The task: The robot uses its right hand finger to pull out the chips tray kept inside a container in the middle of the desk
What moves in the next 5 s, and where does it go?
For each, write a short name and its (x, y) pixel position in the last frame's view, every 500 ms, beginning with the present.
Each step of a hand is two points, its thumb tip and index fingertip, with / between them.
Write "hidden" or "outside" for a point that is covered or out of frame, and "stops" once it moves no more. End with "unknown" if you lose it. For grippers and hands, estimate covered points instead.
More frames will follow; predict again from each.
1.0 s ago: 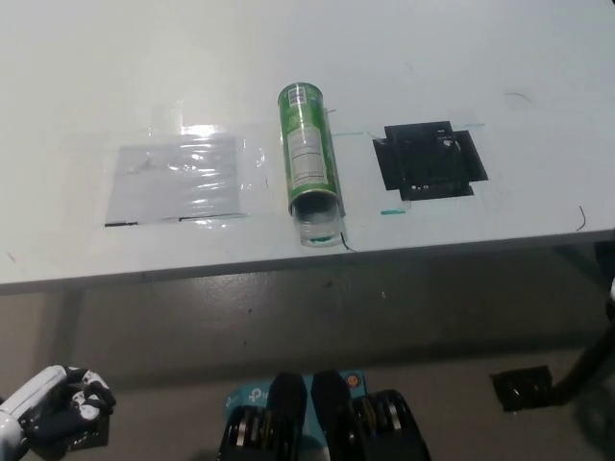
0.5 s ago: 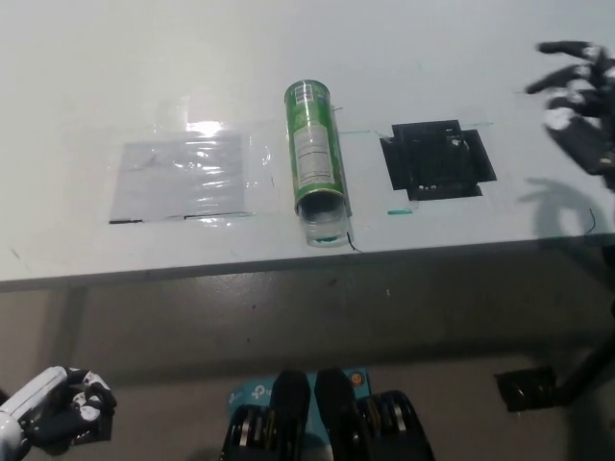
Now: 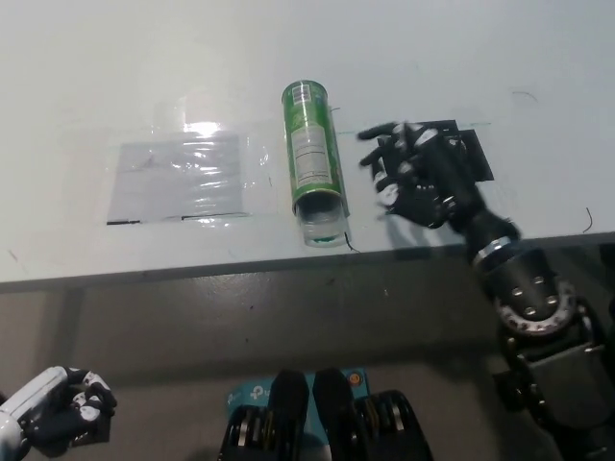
left robot hand: (109, 409)/(116, 402) (105, 407)/(113, 402) (102, 403)/(110, 398) (100, 394)/(107, 389) (96, 390)/(103, 386) (94, 390)/(102, 386) (95, 392)/(103, 388) (96, 395)/(103, 391) (96, 396)/(103, 392) (97, 395)/(104, 391) (96, 385)/(104, 380)
right robot hand: (374, 164)/(357, 136) (346, 180)/(331, 156) (336, 196)/(320, 176) (334, 237)/(322, 223) (342, 269)/(332, 261) (335, 275)/(319, 265) (312, 261)/(294, 249) (321, 213)/(295, 190) (325, 186)/(302, 159) (330, 203)/(308, 182) (325, 208)/(301, 186)

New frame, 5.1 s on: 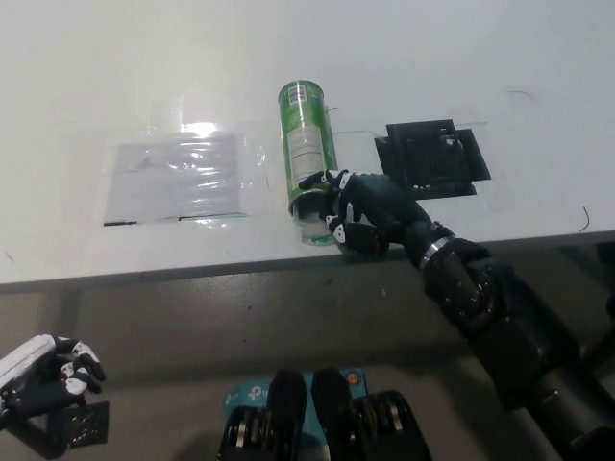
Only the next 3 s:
clear plastic chips tray: (311, 181) (311, 188) (312, 199) (314, 210) (319, 243) (319, 249) (321, 250)
left robot hand: (95, 382)/(104, 377) (95, 377)/(104, 373) (93, 374)/(99, 378) (90, 371)/(97, 376) (87, 372)/(95, 376) (88, 379)/(96, 383) (86, 386)/(94, 390)
right robot hand: (323, 208)/(299, 185) (337, 239)/(318, 233) (339, 251)/(316, 250) (342, 275)/(316, 264) (351, 310)/(322, 299) (350, 314)/(331, 272) (375, 306)/(367, 236)

